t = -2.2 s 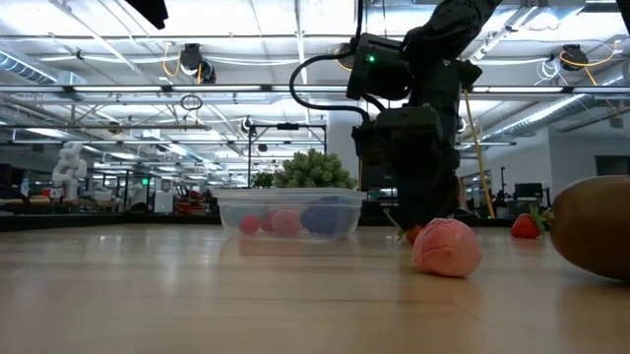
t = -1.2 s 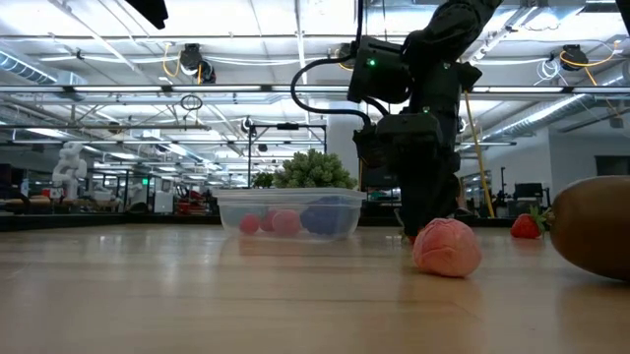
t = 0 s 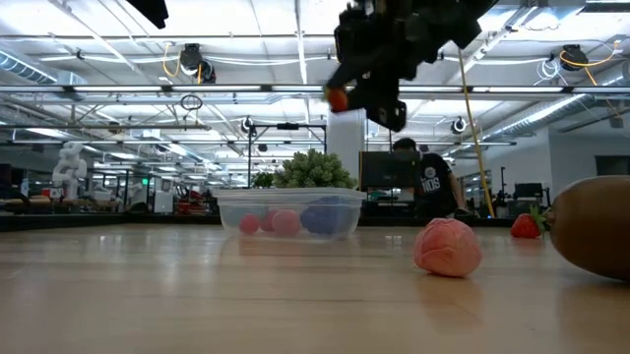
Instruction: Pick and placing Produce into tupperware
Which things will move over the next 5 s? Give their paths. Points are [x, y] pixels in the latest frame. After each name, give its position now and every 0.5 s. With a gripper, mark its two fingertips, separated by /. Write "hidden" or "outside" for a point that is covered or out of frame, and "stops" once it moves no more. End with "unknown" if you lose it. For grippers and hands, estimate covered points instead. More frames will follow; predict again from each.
small orange-red strawberry: [337, 98] [303, 46] [291, 88] [298, 153] [300, 175] [300, 176] [315, 219] [318, 229] stops
robot's left gripper: [162, 28]/[165, 19] [164, 27]/[167, 18] [164, 27]/[167, 18] [163, 27]/[165, 18] [163, 27]/[165, 17] [163, 27]/[165, 18] [163, 27]/[165, 17] [162, 27]/[164, 17] [160, 26]/[162, 13] [170, 20]/[174, 5] [171, 20]/[174, 5]
robot's right gripper: [330, 91]/[333, 110] [296, 35]/[298, 54] [282, 78]/[285, 93] [292, 170]/[296, 179] [292, 171]/[296, 180] [292, 171]/[295, 179] [279, 160]/[284, 174] [297, 36]/[297, 60] outside [501, 122]/[502, 122] [522, 154]/[525, 153]

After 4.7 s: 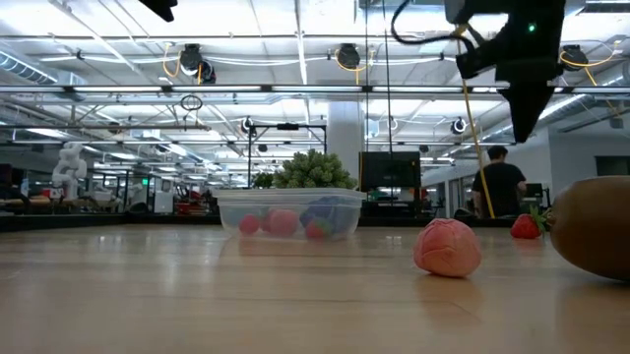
robot's right gripper: [522, 142]/[523, 138] [520, 158]/[525, 159] [523, 170]/[529, 170] [525, 181]/[533, 182] [516, 183]/[524, 185] [534, 201]/[542, 202] [516, 204]/[525, 208] [516, 204]/[526, 208] [519, 204]/[529, 208] [528, 218]/[537, 221] [521, 223]/[531, 225]

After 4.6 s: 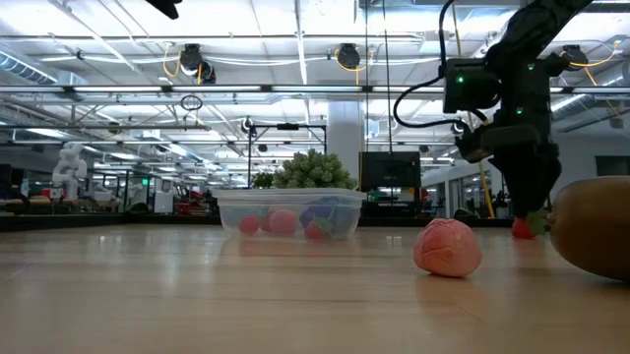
large red strawberry: [528, 227] [528, 227] [528, 227] [524, 224] [512, 217] [500, 210] [419, 154] [339, 98] [287, 133] [291, 178] [289, 192]
robot's right gripper: [521, 218]/[531, 221] [525, 230]/[534, 231] [532, 244]/[539, 244] [529, 244]/[538, 243] [531, 244]/[538, 243] [497, 222]/[504, 223] [398, 143]/[403, 156] [327, 89]/[330, 110] [276, 128]/[281, 142] [286, 180]/[290, 188] [280, 192]/[285, 200]

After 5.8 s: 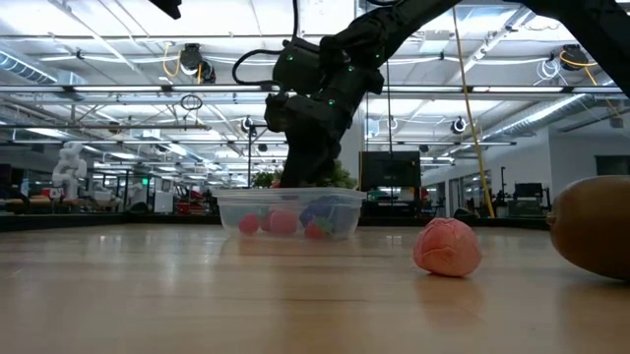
large red strawberry: [289, 192] [289, 192] [289, 194] [280, 218] stops
robot's left gripper: [178, 18]/[178, 5] [178, 18]/[178, 5] [178, 18]/[178, 5] [178, 18]/[178, 5] [177, 17]/[176, 4] [186, 15]/outside outside outside [409, 145]/[418, 102] [417, 146]/[428, 121] [434, 180]/[447, 165]
robot's right gripper: [281, 193]/[285, 200] [281, 193]/[285, 200] [280, 191]/[284, 199] [262, 174]/[268, 187] [269, 47]/[270, 74] outside outside outside outside stops

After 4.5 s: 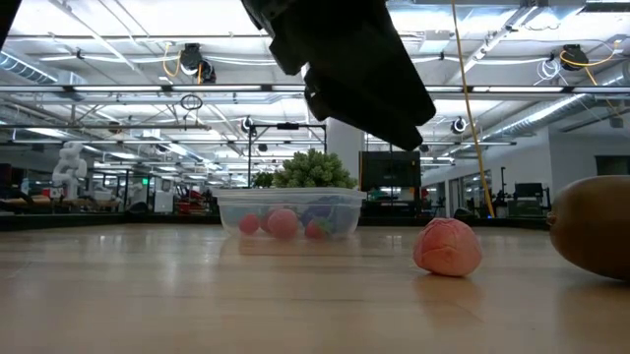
wrinkled pink round produce: [447, 248] [447, 248] [452, 248] [450, 248] [448, 247] [447, 246] [449, 231] [450, 216] [411, 158] [344, 72] [282, 85]
robot's left gripper: [417, 146]/[428, 121] [434, 180]/[447, 165] [439, 240]/[455, 236] [445, 247]/[463, 246] [445, 256]/[463, 257] [448, 257]/[468, 259] [452, 255]/[468, 257] [462, 249]/[476, 249] [438, 180]/[446, 179] [367, 89]/[368, 83] [276, 68]/[276, 62]

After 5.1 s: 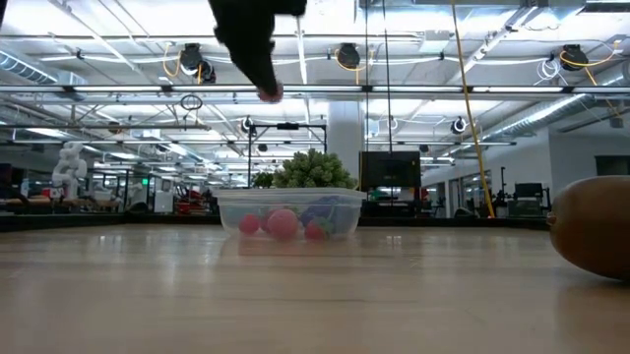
wrinkled pink round produce: [270, 90] [275, 142] [282, 174] [289, 190] [290, 196] [291, 202] [292, 207] stops
robot's left gripper: [274, 93]/[274, 89] [281, 158]/[282, 155] [286, 185]/[287, 183] [292, 193]/[295, 190] [292, 188]/[295, 183] [266, 22]/[270, 9] outside outside stops
robot's right gripper: outside outside outside outside outside outside outside outside outside outside outside/[526, 46]

